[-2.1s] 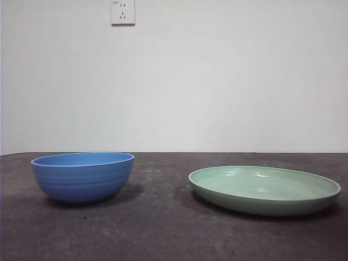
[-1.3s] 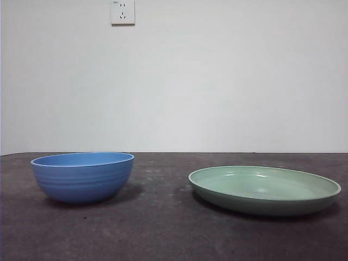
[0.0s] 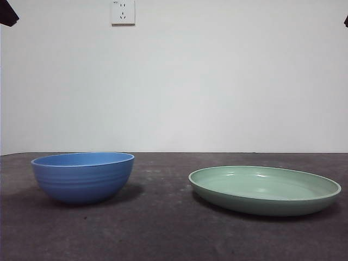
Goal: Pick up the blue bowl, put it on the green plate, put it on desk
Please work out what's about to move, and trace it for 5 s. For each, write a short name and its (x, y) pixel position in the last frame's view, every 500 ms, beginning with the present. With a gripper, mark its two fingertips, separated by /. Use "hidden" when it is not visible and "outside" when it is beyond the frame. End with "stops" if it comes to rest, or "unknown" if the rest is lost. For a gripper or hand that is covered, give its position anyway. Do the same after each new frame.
blue bowl: (82, 178) (82, 178) (82, 178) (82, 178) (82, 178) (82, 178) (93, 157) (148, 120) (225, 141) (250, 169) (254, 173)
left gripper: (14, 24)/(18, 19) (4, 41)/(27, 2) (5, 45)/(32, 6) (16, 68)/(51, 41) (24, 123)/(61, 111) (33, 167)/(61, 162) (56, 151)/(61, 150) (111, 116)/(115, 114) (186, 137)/(191, 136) (209, 163)/(213, 162) (205, 165)/(222, 163)
right gripper: (345, 23)/(347, 27) (339, 11)/(347, 39) (338, 10)/(347, 40) (338, 10)/(347, 40) (337, 10)/(347, 40) (337, 9)/(347, 40) (335, 9)/(347, 39) stops

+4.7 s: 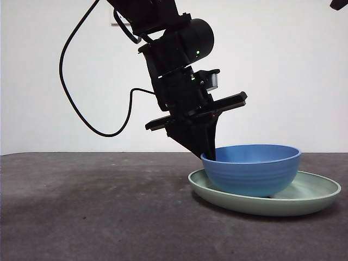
blue bowl: (251, 171) (254, 173) (254, 173) (254, 173) (254, 173) (254, 173) (254, 173) (254, 173) (254, 173) (254, 173) (247, 154)
green plate: (265, 191) (265, 191) (265, 191) (265, 191) (265, 191) (265, 191) (265, 191) (265, 191) (265, 191) (265, 191) (258, 170)
left gripper: (210, 165)/(214, 164) (202, 163)/(223, 160) (153, 57)/(173, 48) (101, 31)/(118, 9) (81, 37)/(96, 6) (80, 36)/(94, 4) stops
right gripper: (333, 8)/(347, 39) (333, 8)/(347, 39) (333, 8)/(347, 39) (334, 12)/(347, 42) (336, 15)/(347, 44) (335, 15)/(347, 44) (329, 100)/(347, 115) (315, 152)/(342, 161) (308, 180)/(335, 185) (314, 186)/(323, 187) (308, 164)/(313, 166)

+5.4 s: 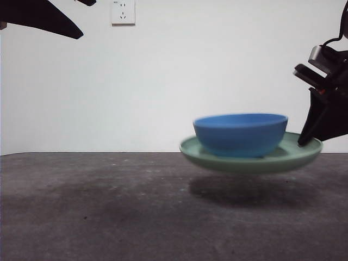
blue bowl: (240, 136) (209, 120) (178, 121) (162, 145) (158, 164) (160, 168) stops
green plate: (251, 152) (216, 136) (182, 137) (167, 161) (163, 179) (165, 184) stops
left gripper: (80, 36)/(94, 4) (80, 36)/(94, 4) (80, 36)/(94, 4) (80, 37)/(93, 4) (78, 38)/(92, 5) (78, 39)/(91, 5) (78, 39)/(91, 5) (78, 39)/(91, 5) (78, 39)/(91, 5) (78, 39)/(91, 5) (79, 34)/(89, 10)
right gripper: (301, 145)/(306, 147) (268, 134)/(273, 137) (237, 135)/(242, 138) (222, 156)/(226, 158) (216, 170)/(224, 173) (214, 170)/(229, 175) (217, 157)/(234, 166) (237, 102)/(255, 111) (252, 45)/(268, 60) (253, 14)/(269, 33) (255, 14)/(267, 29)

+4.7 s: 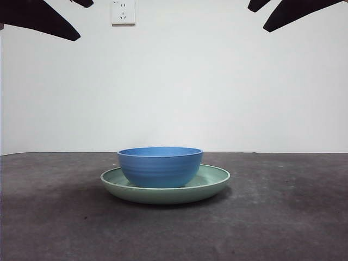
left gripper: (78, 39)/(91, 5) (81, 30)/(88, 15) (82, 26)/(87, 19) (83, 26)/(86, 20) outside outside outside outside outside outside outside
right gripper: (251, 10)/(267, 30) (259, 18)/(267, 28) (262, 21)/(268, 27) stops

